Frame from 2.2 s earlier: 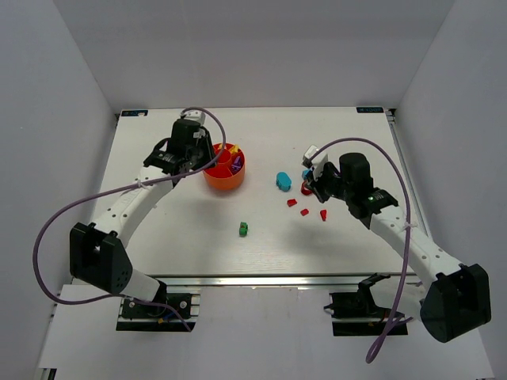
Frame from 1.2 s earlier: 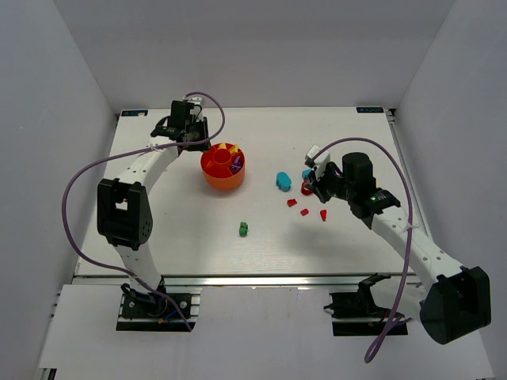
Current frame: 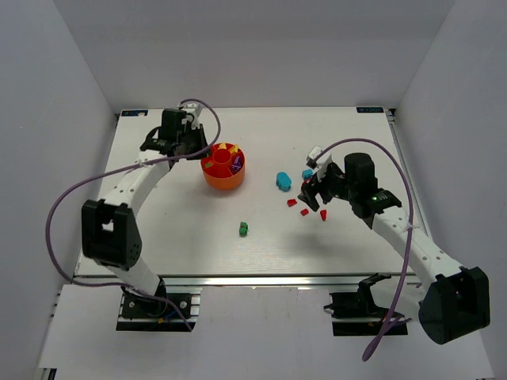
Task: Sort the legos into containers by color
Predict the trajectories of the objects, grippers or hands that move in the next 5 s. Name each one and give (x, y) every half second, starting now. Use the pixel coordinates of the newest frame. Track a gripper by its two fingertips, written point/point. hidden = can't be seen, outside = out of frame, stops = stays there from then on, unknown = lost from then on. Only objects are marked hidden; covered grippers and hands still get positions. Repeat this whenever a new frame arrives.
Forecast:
robot's left gripper: (209, 153)/(211, 153) (233, 214)/(244, 214) (236, 223)/(250, 225) (241, 221)/(248, 222) (234, 220)/(247, 222) (238, 226)/(251, 227) (241, 226)/(247, 226) (221, 167)/(228, 168) (196, 144)/(203, 145) (202, 147)/(208, 147) (204, 148)/(214, 149)
robot's right gripper: (299, 195)/(312, 177) (301, 193)/(309, 184) (305, 191)/(313, 183) (306, 191)/(314, 183) (307, 191)/(315, 183) stops

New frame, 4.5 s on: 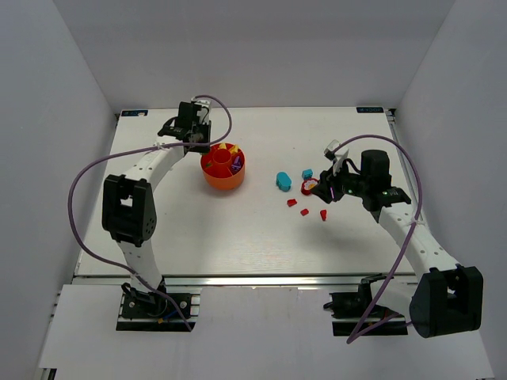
round red printed lego: (309, 187) (309, 187) (309, 187) (309, 187) (309, 187) (309, 187) (309, 187) (308, 188) (285, 184) (278, 187) (271, 178)
robot's left gripper: (202, 147)/(208, 148) (203, 148)/(214, 149) (204, 143)/(204, 143) (210, 174)/(224, 178) (207, 170)/(222, 175) (207, 170)/(222, 175) (208, 170)/(223, 176) (236, 184)/(245, 188) (260, 194)/(270, 191) (272, 186)/(284, 182) (275, 183)/(282, 181)
robot's right gripper: (310, 189)/(318, 182) (310, 190)/(318, 181) (311, 192)/(315, 187) (314, 204)/(309, 181) (310, 192)/(302, 174) (309, 198)/(301, 184) (314, 195)/(306, 181) (311, 195)/(308, 184) (284, 190)/(286, 178) (277, 193)/(280, 181) (276, 198)/(282, 176)

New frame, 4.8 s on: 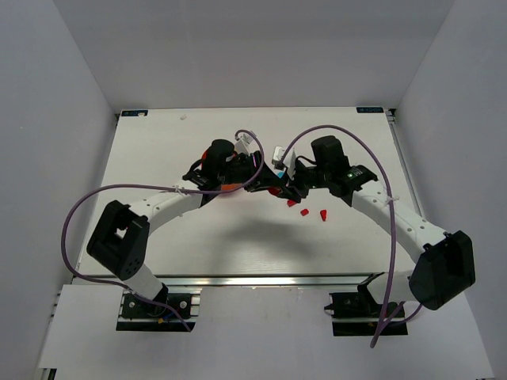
round red printed lego: (276, 188) (260, 155) hidden hidden hidden hidden hidden hidden hidden hidden hidden
robot's left gripper: (277, 185)/(283, 183) (252, 149)/(261, 149) (214, 143)/(224, 143) (215, 148)/(225, 149) (212, 141)/(226, 142) (251, 167)/(262, 171) (275, 198)/(284, 207) (293, 189)/(301, 198) (289, 195)/(296, 203) (290, 197)/(292, 200) (273, 160)/(276, 162)
robot's right gripper: (277, 194)/(280, 181) (289, 193)/(301, 173) (311, 173)/(311, 173) (314, 171)/(314, 171) (311, 175)/(319, 168) (308, 209)/(312, 191) (326, 184)/(327, 184) (335, 181)/(337, 180) stops

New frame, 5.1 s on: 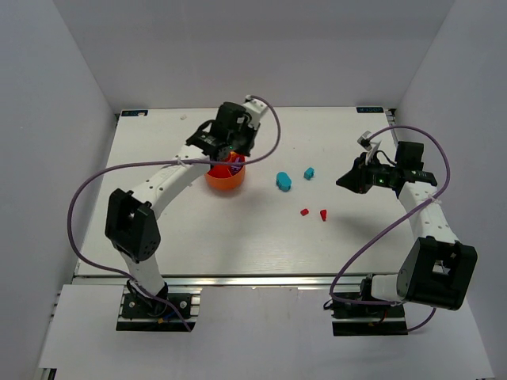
robot's left gripper: (249, 143)/(253, 145) (223, 143)/(226, 144) (217, 145)/(228, 148) (229, 153)/(233, 154) (212, 179)/(229, 187) (210, 175)/(228, 183) (208, 173)/(226, 182) (187, 168)/(208, 177) (180, 167)/(203, 174) (184, 167)/(206, 175) (219, 177)/(220, 177)
robot's right gripper: (337, 181)/(338, 180) (336, 183)/(337, 182) (333, 189)/(338, 184) (325, 203)/(327, 199) (317, 212)/(328, 205) (318, 215)/(327, 211) (317, 207)/(321, 205) (248, 151)/(251, 147) (221, 142)/(224, 138) (218, 152)/(223, 147) (227, 151)/(227, 151)

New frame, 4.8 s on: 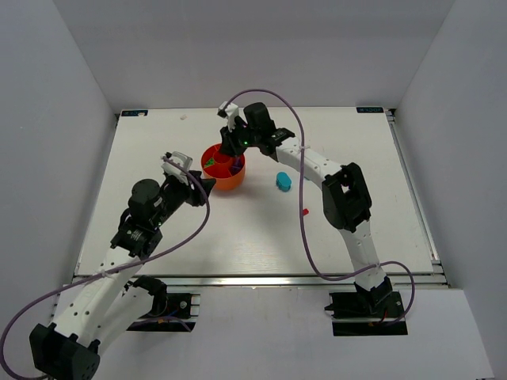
small red square lego: (304, 212) (304, 212) hidden hidden (299, 222) (298, 225) (298, 225) (298, 225) (298, 225) hidden hidden
robot's left gripper: (202, 172)/(215, 179) (259, 183)/(267, 187) (296, 206)/(309, 215) (301, 204)/(310, 212) (304, 209)/(304, 209) (293, 199)/(304, 209) (292, 212)/(304, 224) (294, 217)/(306, 227) (293, 219)/(304, 228) (296, 222)/(301, 226) (264, 176)/(270, 179)
robot's right gripper: (220, 151)/(222, 149) (305, 140)/(307, 139) (347, 163)/(352, 162) (353, 164)/(357, 163) (355, 165)/(359, 164) stops

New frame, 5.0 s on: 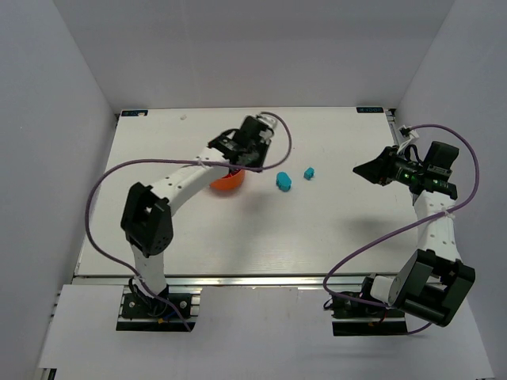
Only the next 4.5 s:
large rounded teal lego: (284, 181) (284, 181) (284, 181) (284, 181) (284, 181) (284, 181) (284, 181) (285, 182) (287, 191) (286, 201)
robot's left gripper: (254, 164)/(260, 167) (224, 150)/(230, 152) (216, 149)/(231, 152) (250, 146)/(255, 147) (272, 178)/(289, 174) (275, 175)/(295, 168) (272, 184)/(292, 176) (277, 183)/(290, 178) (282, 191)/(294, 188) (280, 201)/(289, 203)
robot's right gripper: (354, 168)/(358, 167) (353, 170)/(357, 169) (352, 171)/(358, 170) (344, 174)/(347, 173) (341, 176)/(350, 174) (341, 176)/(350, 174) (342, 175)/(351, 173) (342, 174)/(352, 172) (341, 174)/(350, 171) (327, 184)/(333, 182)

